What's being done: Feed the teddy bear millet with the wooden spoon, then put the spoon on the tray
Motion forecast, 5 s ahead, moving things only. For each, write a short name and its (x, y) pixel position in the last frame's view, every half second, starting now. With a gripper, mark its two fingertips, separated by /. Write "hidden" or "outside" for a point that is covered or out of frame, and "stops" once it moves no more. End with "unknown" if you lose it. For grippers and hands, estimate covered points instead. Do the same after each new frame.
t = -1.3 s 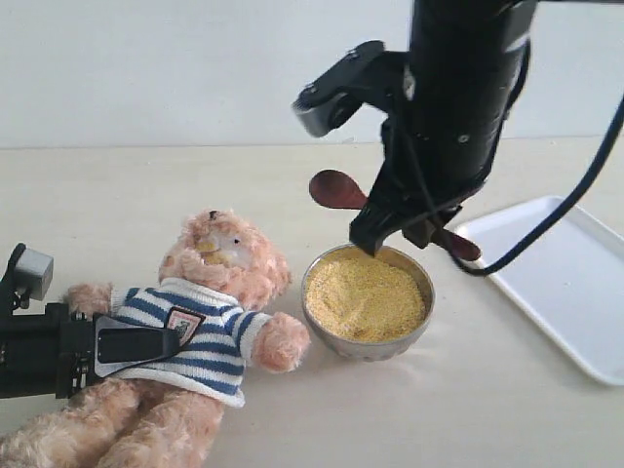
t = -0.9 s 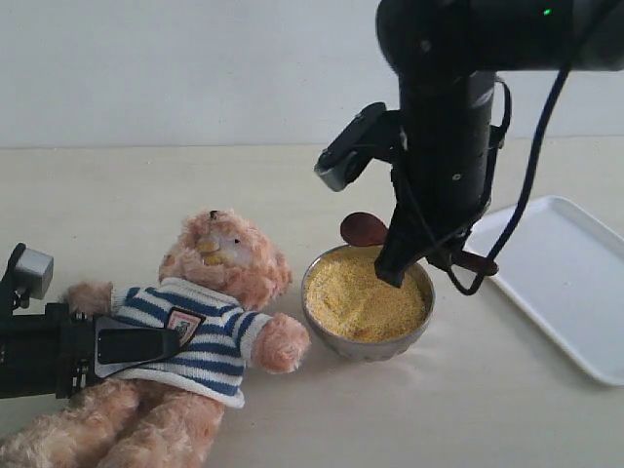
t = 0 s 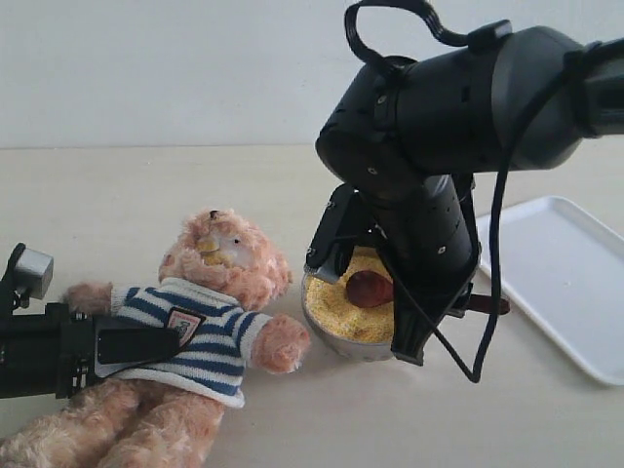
dark wooden spoon: (425, 296) (421, 302) (416, 307) (411, 312) (422, 290) (389, 255) (319, 234) (282, 237) (279, 242) (285, 232) (281, 233)
robot's right gripper: (451, 315)/(455, 298) (442, 330)/(446, 313) (440, 332)/(445, 315) (435, 333)/(441, 316) (446, 308)/(452, 291) (428, 306)/(437, 291) (331, 239)/(343, 226) (300, 267)/(311, 252) (305, 264)/(313, 247) (311, 252)/(319, 236) (326, 272)/(333, 254)

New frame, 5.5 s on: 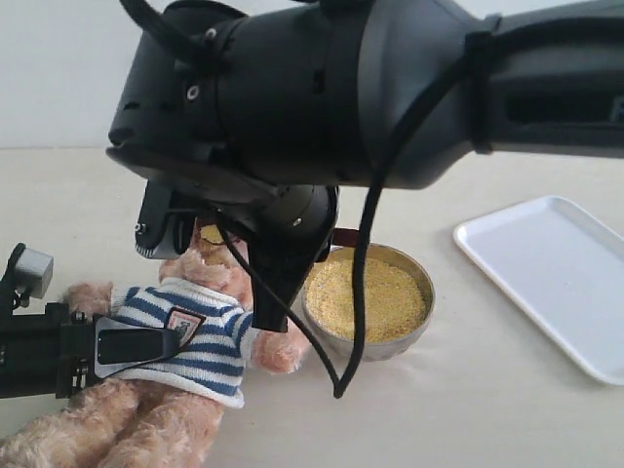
dark wooden spoon: (278, 234) (280, 228) (273, 242) (273, 241) (273, 239) (277, 235) (279, 241) hidden hidden (382, 172) (533, 137)
robot's right gripper: (313, 247)/(317, 228) (314, 236)/(317, 218) (304, 247)/(306, 228) (292, 244)/(293, 225) (297, 249)/(299, 229) (309, 245)/(312, 226) (313, 250)/(317, 232) (302, 243)/(304, 223) (318, 248)/(320, 228) (392, 203)/(406, 186) (597, 159)/(615, 152)

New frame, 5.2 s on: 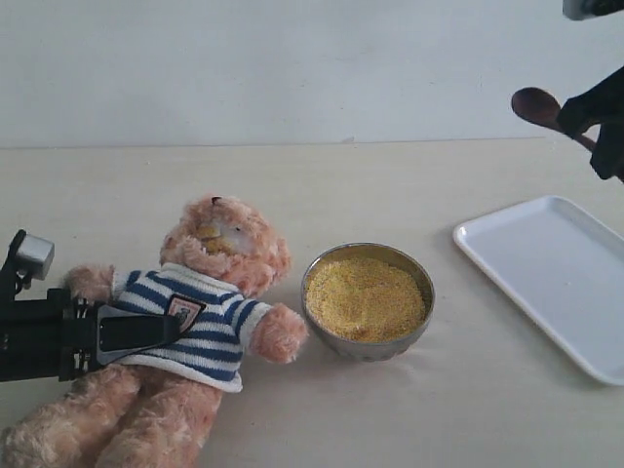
dark wooden spoon: (581, 138) (570, 230) (577, 242) (580, 255) (580, 269) stops
teddy bear in striped sweater: (167, 340) (161, 308) (161, 308) (161, 308) (161, 308) (158, 308) (155, 307) (155, 307) (160, 311) (159, 299) (159, 292)
robot's left gripper: (178, 330)/(188, 327) (179, 288)/(188, 287) (179, 287)/(188, 285) (179, 287)/(188, 285) (179, 287)/(188, 285) (179, 287)/(188, 285) (168, 285)/(181, 286) (166, 292)/(180, 289) (157, 298)/(192, 289) (130, 281)/(166, 271) (86, 267)/(118, 256)
robot's right gripper: (597, 173)/(614, 168) (581, 252)/(595, 248) (587, 273)/(601, 272) (589, 297)/(603, 297) (588, 296)/(603, 295) (579, 287)/(621, 287) outside outside stops

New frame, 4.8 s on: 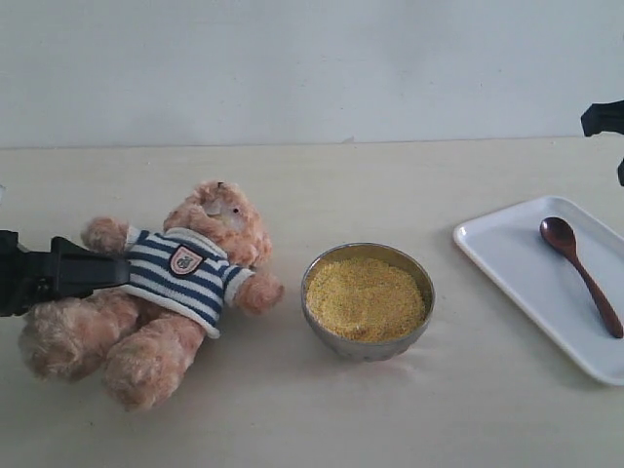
robot's left gripper: (102, 281)/(138, 270) (59, 237)/(79, 231) outside outside outside outside outside outside outside outside outside
robot's right gripper: (622, 179)/outside (613, 177)/(615, 177) (605, 173)/(607, 174) (594, 169)/(596, 169) (608, 121)/(610, 121) outside stops

